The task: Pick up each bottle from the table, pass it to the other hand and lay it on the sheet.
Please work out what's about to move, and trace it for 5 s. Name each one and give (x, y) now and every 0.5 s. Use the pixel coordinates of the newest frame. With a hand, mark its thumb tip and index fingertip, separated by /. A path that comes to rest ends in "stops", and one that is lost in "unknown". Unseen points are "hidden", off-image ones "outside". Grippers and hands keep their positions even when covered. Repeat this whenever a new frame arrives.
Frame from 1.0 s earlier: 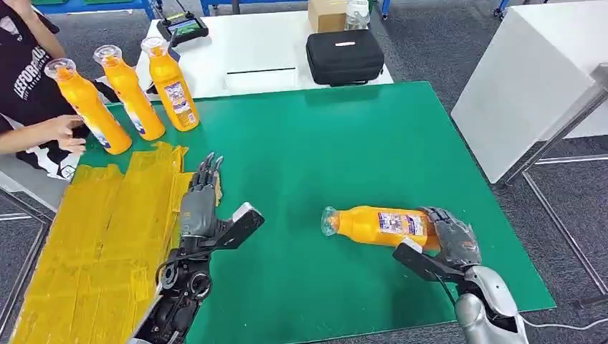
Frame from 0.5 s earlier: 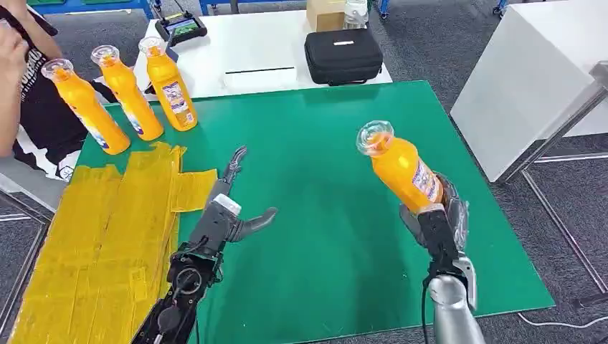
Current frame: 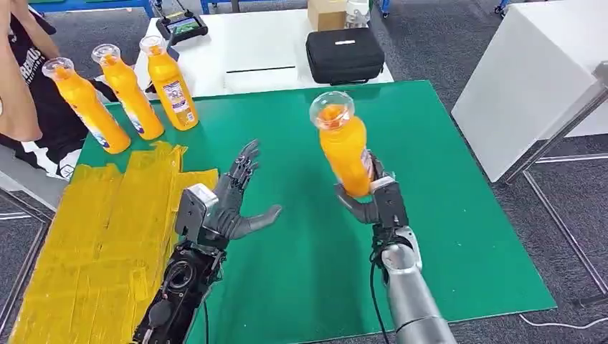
orange juice bottle: (345, 148) (287, 162) (244, 183) (240, 182) (233, 177) (226, 171) (220, 179) (214, 196) (198, 212) (188, 211) (182, 206)
left robot hand: (281, 207)/(257, 141) (283, 206)/(261, 137) (281, 210)/(260, 139) (273, 209)/(253, 144) (256, 203)/(233, 146) (238, 197)/(214, 148) (230, 199)/(213, 159) (228, 207)/(225, 175) (215, 220)/(213, 191) (206, 221)/(200, 188) (200, 219)/(188, 180)
right robot hand: (336, 187)/(366, 152) (293, 205)/(312, 161) (263, 232)/(274, 179) (264, 236)/(282, 182) (275, 231)/(299, 170) (286, 227)/(315, 158) (301, 222)/(337, 150) (319, 216)/(362, 145) (321, 218)/(362, 145) (320, 220)/(360, 147) (319, 222)/(359, 150)
human hand: outside outside outside outside outside outside outside outside (57, 197)/(61, 206) (75, 190)/(78, 207) (97, 183)/(100, 208)

